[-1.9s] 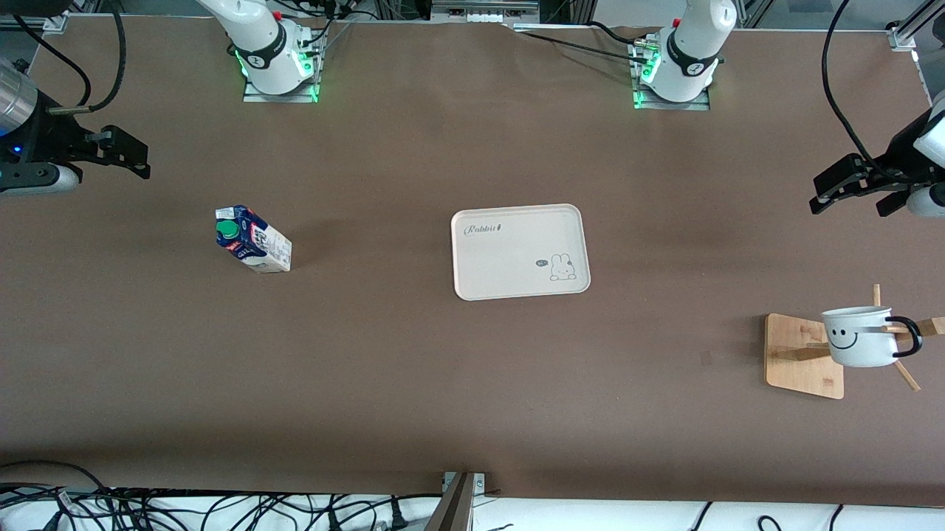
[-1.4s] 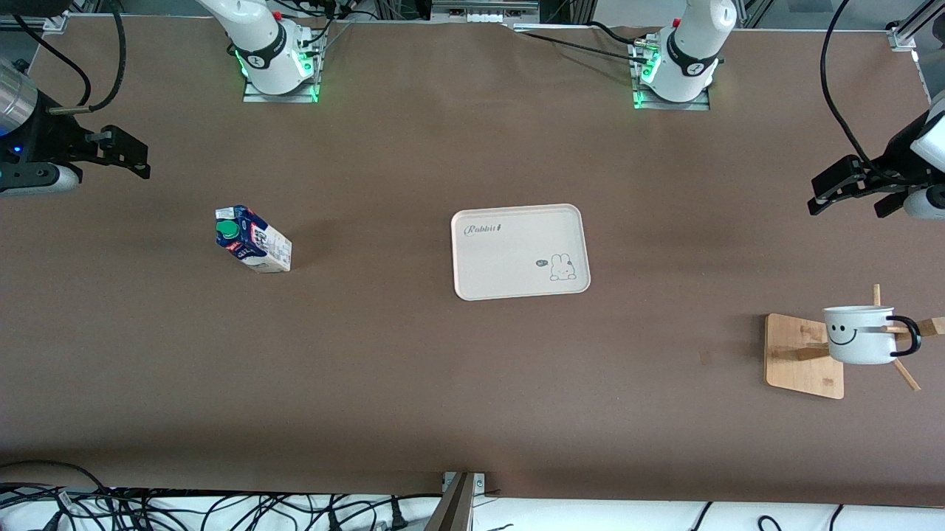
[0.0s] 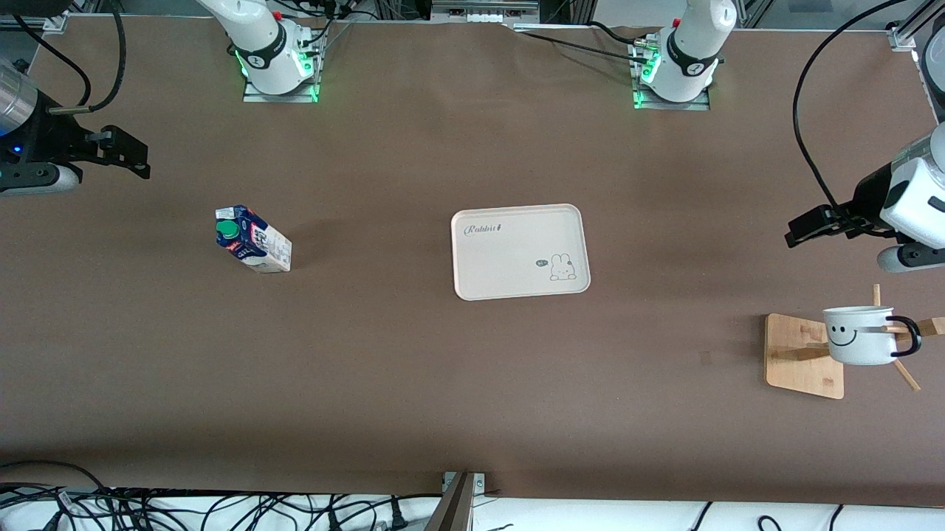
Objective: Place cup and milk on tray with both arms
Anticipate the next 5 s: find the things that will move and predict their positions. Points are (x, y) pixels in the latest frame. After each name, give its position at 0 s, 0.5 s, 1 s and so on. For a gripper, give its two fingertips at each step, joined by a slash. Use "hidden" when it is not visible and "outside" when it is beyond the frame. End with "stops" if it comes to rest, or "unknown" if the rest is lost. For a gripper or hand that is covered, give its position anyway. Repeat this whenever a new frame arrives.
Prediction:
white smiley mug: (867, 336) (867, 336) (867, 336) (867, 336) (867, 336) (870, 341) (860, 338) (810, 308) (769, 243) hidden hidden
robot's left gripper: (790, 241)/(844, 233) (800, 265)/(846, 249) (808, 276)/(848, 260) (820, 301)/(856, 285) (829, 327)/(857, 313) (839, 331)/(844, 328) (833, 328)/(836, 327) (776, 294)/(779, 293) (738, 215)/(742, 214) (636, 180)/(640, 180) (566, 189)/(569, 189)
robot's right gripper: (83, 177)/(145, 173) (83, 177)/(145, 173) (83, 177)/(145, 173) (83, 177)/(145, 173) (83, 177)/(145, 173) (83, 177)/(145, 173) (83, 177)/(146, 173) (85, 177)/(147, 173) (94, 179)/(153, 174) (125, 202)/(180, 197) (168, 221)/(215, 217)

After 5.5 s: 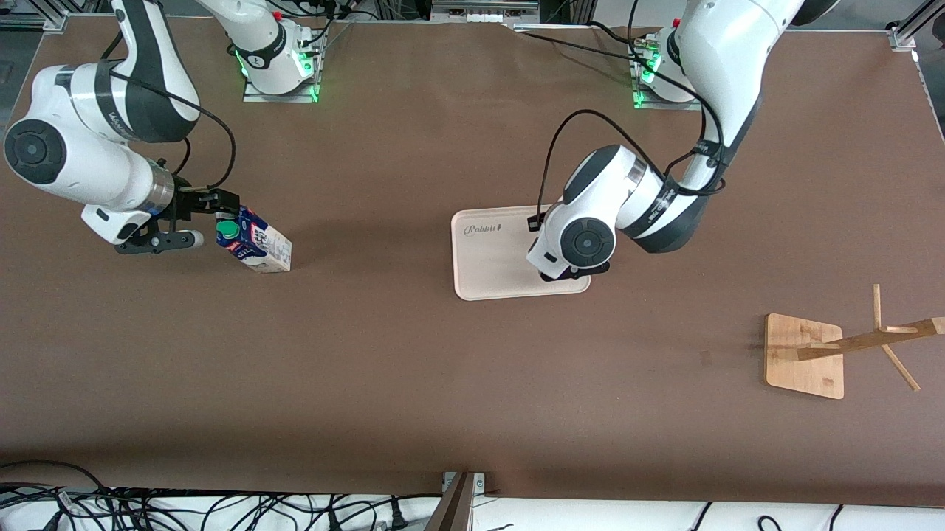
blue and white milk carton: (254, 240) (254, 240) (271, 235) (287, 229) (304, 223) (408, 218) (471, 218) (472, 225) (472, 232) stops
robot's left gripper: (555, 214)/(558, 213) (541, 224)/(544, 223) (534, 226)/(552, 222) (534, 220)/(575, 210) (602, 210)/(652, 205) (709, 239)/(763, 240) (767, 269)/(829, 274) (790, 282)/(854, 284) (773, 207)/(831, 208) (786, 188)/(849, 187) (779, 193)/(842, 194)
robot's right gripper: (190, 216)/(234, 211) (206, 222)/(248, 217) (216, 222)/(245, 219) (218, 222)/(244, 219) (267, 208)/(295, 205) (407, 197)/(435, 196) (453, 207)/(479, 206) (454, 216)/(480, 215) (454, 221)/(480, 220) stops

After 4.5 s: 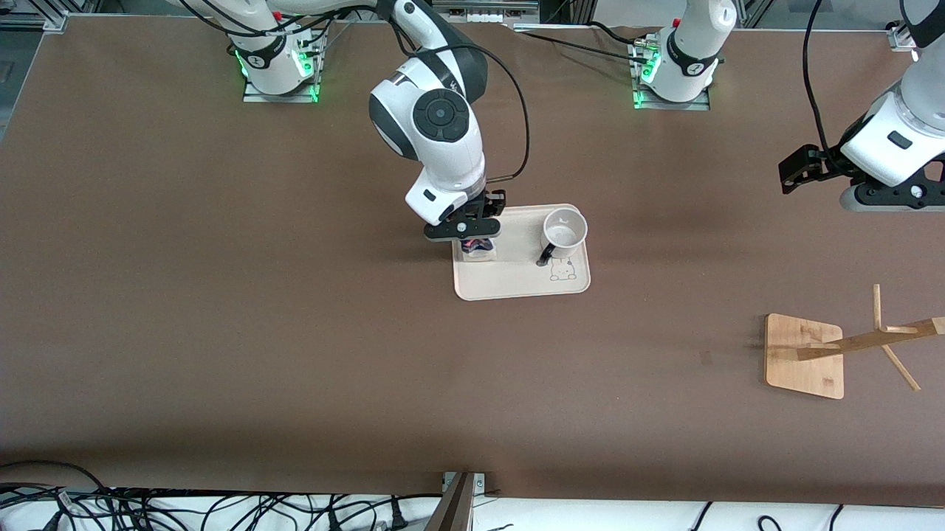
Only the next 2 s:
robot's right gripper: (457, 222)/(483, 221) (454, 223)/(488, 221) (433, 219)/(480, 219) (300, 210)/(354, 216) (163, 168)/(218, 169)

